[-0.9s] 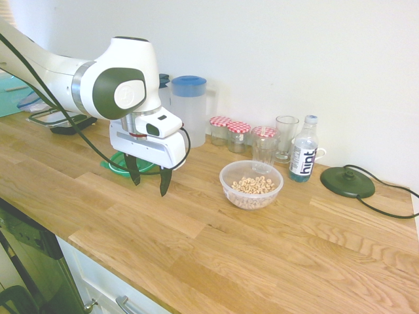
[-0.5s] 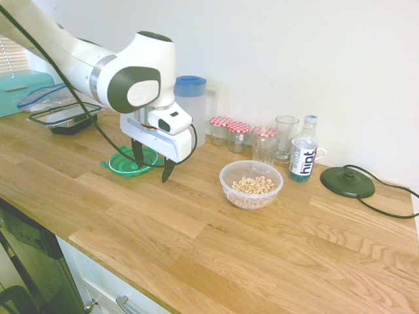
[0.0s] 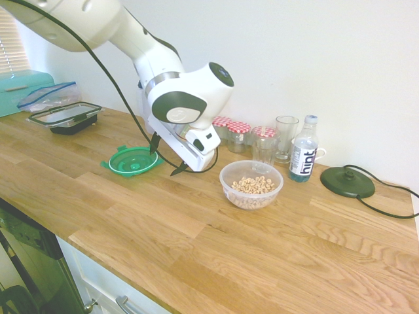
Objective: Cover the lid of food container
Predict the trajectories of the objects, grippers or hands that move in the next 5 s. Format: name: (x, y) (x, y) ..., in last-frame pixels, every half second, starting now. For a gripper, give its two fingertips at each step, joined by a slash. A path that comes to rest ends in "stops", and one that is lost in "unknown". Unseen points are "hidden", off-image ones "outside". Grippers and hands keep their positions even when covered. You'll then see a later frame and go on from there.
green plastic lid: (132, 162) (132, 162) (132, 161) (132, 161) (132, 160) (132, 161) (131, 161) (133, 152) (150, 130) (192, 117) (227, 112)
gripper: (172, 173)/(155, 154) (171, 175)/(156, 154) (159, 170)/(145, 150) (150, 167)/(135, 147) (150, 168)/(136, 148) (150, 169)/(140, 155) (148, 170)/(144, 164) (147, 163)/(146, 162) (165, 120)/(164, 119) (204, 104)/(203, 104) (240, 90)/(239, 91)

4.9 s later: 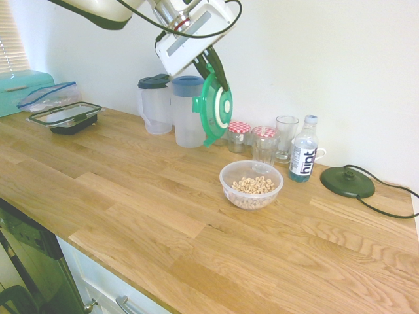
green plastic lid: (215, 107) (260, 127) (272, 144) (260, 157) (258, 160) (256, 164) (252, 167) (241, 167) (236, 169) (234, 171) (234, 173)
clear plastic container of cereal: (251, 184) (251, 184) (251, 184) (251, 184) (250, 184) (249, 183) (246, 181) (237, 182) (234, 183) stops
gripper: (227, 87)/(226, 88) (264, 102)/(263, 103) (268, 120)/(268, 122) (251, 135)/(251, 136) (251, 140)/(251, 141) (251, 144)/(251, 145) (244, 144)/(243, 145) (238, 145)/(238, 150) (218, 141)/(213, 155) (211, 137)/(196, 158) (189, 138)/(165, 147)

